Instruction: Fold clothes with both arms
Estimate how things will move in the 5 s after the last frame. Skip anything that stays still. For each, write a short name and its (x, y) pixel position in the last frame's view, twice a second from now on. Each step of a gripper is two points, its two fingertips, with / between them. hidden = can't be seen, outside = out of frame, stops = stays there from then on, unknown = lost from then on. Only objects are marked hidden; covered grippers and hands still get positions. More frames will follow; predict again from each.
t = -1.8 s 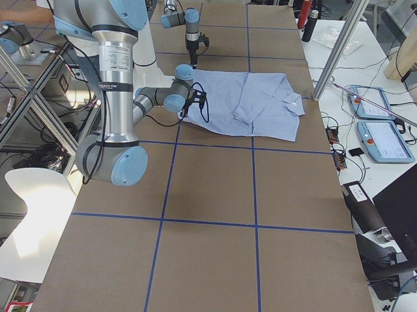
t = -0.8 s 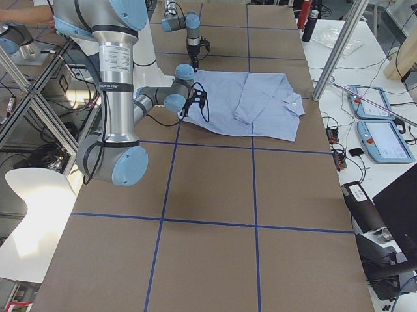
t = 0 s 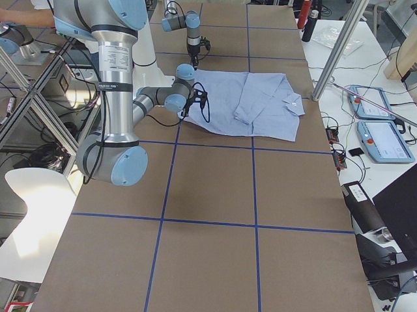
light blue shirt: (242, 104) (241, 103) (235, 100) (229, 97) (221, 94) (215, 93) (218, 94) (221, 95) (225, 95) (229, 94) (233, 94)
robot's left gripper: (195, 70)/(195, 70) (193, 65)/(194, 65) (191, 58)/(191, 59) (186, 52)/(186, 52) (174, 50)/(174, 50) (168, 47)/(168, 47) (174, 49)/(174, 49) (194, 49)/(194, 49) (205, 47)/(205, 47) (212, 46)/(212, 47) (224, 42)/(225, 43)
robot's right gripper: (186, 115)/(186, 116) (185, 113)/(185, 113) (180, 107)/(180, 107) (173, 102)/(173, 102) (167, 99)/(167, 99) (161, 97)/(161, 97) (174, 100)/(174, 100) (192, 103)/(192, 103) (204, 107)/(204, 107) (215, 107)/(215, 107) (233, 100)/(233, 100)

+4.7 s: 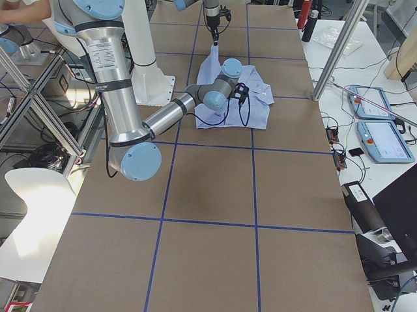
light blue shirt: (230, 94) (235, 94) (237, 94) (238, 95) stops
robot's left gripper: (215, 45)/(216, 45) (231, 43)/(231, 43) (243, 53)/(243, 53) (250, 57)/(250, 57) (252, 58)/(252, 58) (253, 59)/(253, 60) (254, 60)/(254, 60) (254, 53)/(257, 59) (250, 46)/(253, 52) stops
robot's right gripper: (221, 104)/(221, 104) (239, 100)/(239, 101) (251, 105)/(251, 106) (256, 110)/(256, 110) (260, 111)/(260, 111) (261, 114)/(261, 114) (261, 115)/(261, 115) (262, 109)/(260, 119) (246, 107)/(242, 121) (223, 112)/(220, 126) (214, 114)/(210, 127)

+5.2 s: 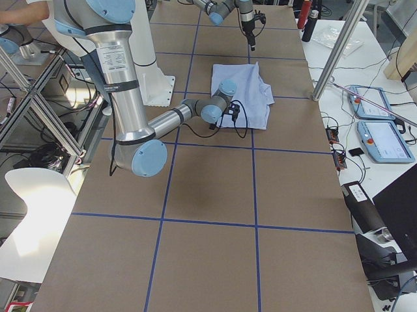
light blue shirt: (240, 96) (240, 96) (234, 99) (226, 104) (217, 109) (210, 112) (204, 114) stops
robot's left gripper: (249, 45)/(252, 51) (249, 44)/(252, 51) (249, 44)/(252, 51) (248, 41)/(251, 48) (247, 39)/(250, 46) (244, 40)/(246, 46) (224, 52)/(227, 58) (205, 68)/(209, 74) (204, 74)/(208, 79) stops
robot's right gripper: (214, 116)/(211, 128) (213, 120)/(212, 126) (212, 123)/(212, 124) (200, 123)/(200, 123) (173, 123)/(172, 123) (162, 118)/(161, 120) (195, 94)/(190, 109) (213, 83)/(208, 100) stops

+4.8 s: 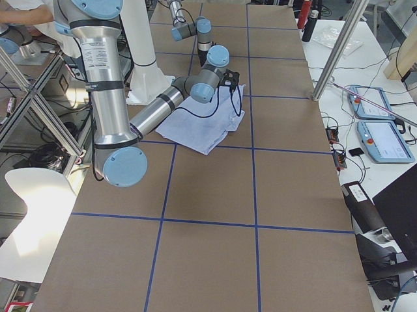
light blue shirt: (203, 114) (204, 113) (206, 112) (210, 110) (221, 105) (231, 101) (238, 98) stops
robot's left gripper: (204, 74)/(207, 79) (202, 76)/(205, 79) (202, 75)/(202, 75) (216, 67)/(216, 67) (244, 70)/(244, 70) (268, 74)/(269, 74) (278, 75)/(278, 75) (278, 75)/(279, 77) (271, 65)/(274, 70) (260, 55)/(262, 59) (250, 46)/(252, 50)
robot's right gripper: (214, 83)/(210, 99) (215, 83)/(210, 100) (216, 84)/(211, 100) (217, 84)/(212, 101) (217, 85)/(213, 101) (218, 85)/(213, 101) (219, 85)/(214, 101) (221, 86)/(216, 102) (223, 87)/(219, 103) (222, 88)/(219, 103) (223, 94)/(220, 108)

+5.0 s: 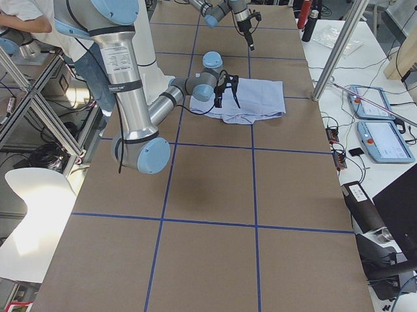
robot's left gripper: (250, 47)/(252, 51) (247, 44)/(250, 47) (247, 43)/(249, 47) (245, 44)/(247, 48) (241, 42)/(243, 45) stops
robot's right gripper: (222, 93)/(220, 107) (224, 99)/(222, 112) (221, 103)/(219, 114) (220, 105)/(218, 115) (221, 102)/(220, 112) (223, 101)/(222, 111) (223, 106)/(222, 116) (223, 109)/(223, 115) (224, 112)/(224, 112) stops

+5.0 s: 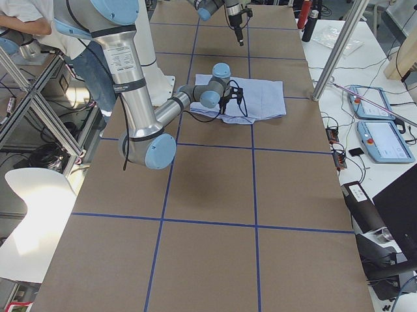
robot's left gripper: (239, 42)/(241, 46) (239, 42)/(241, 46) (231, 48)/(233, 52) (216, 61)/(218, 64) (207, 69)/(209, 74) (203, 73)/(204, 78) (202, 75)/(203, 79) (202, 76)/(202, 79) (199, 77)/(199, 80) (199, 77)/(199, 79) (197, 77)/(197, 77)
robot's right gripper: (223, 114)/(223, 114) (220, 114)/(220, 117) (223, 100)/(222, 111) (227, 88)/(225, 102) (227, 86)/(225, 100) (227, 86)/(225, 100) (227, 86)/(225, 100) (228, 86)/(226, 100) (228, 86)/(226, 100) (229, 86)/(226, 100) (224, 88)/(218, 101)

